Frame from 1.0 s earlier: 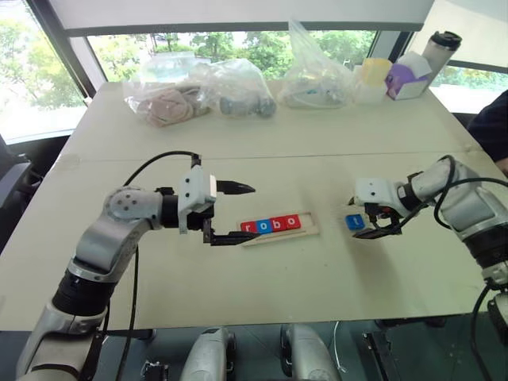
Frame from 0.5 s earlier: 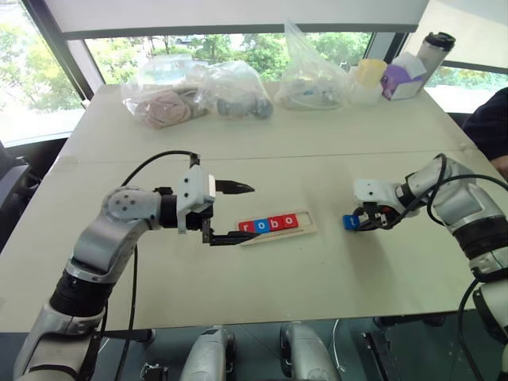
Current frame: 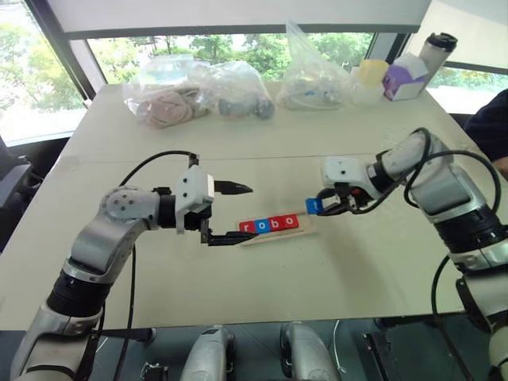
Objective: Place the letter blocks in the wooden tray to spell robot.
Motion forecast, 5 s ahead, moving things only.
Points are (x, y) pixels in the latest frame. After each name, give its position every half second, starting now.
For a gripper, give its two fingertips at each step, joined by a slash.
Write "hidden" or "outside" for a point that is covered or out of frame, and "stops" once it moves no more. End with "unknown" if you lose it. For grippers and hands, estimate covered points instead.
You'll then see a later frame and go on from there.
blue letter t block: (314, 206) (310, 211) (306, 216) stops
right gripper: (316, 198)/(317, 214) (311, 203)/(313, 219) (307, 208)/(309, 223) (307, 209)/(310, 225) (307, 208)/(310, 224) (306, 206)/(310, 222) (304, 202)/(312, 228) (304, 192)/(309, 212) (305, 188)/(303, 191) (306, 200)/(304, 203) (308, 198)/(306, 200)

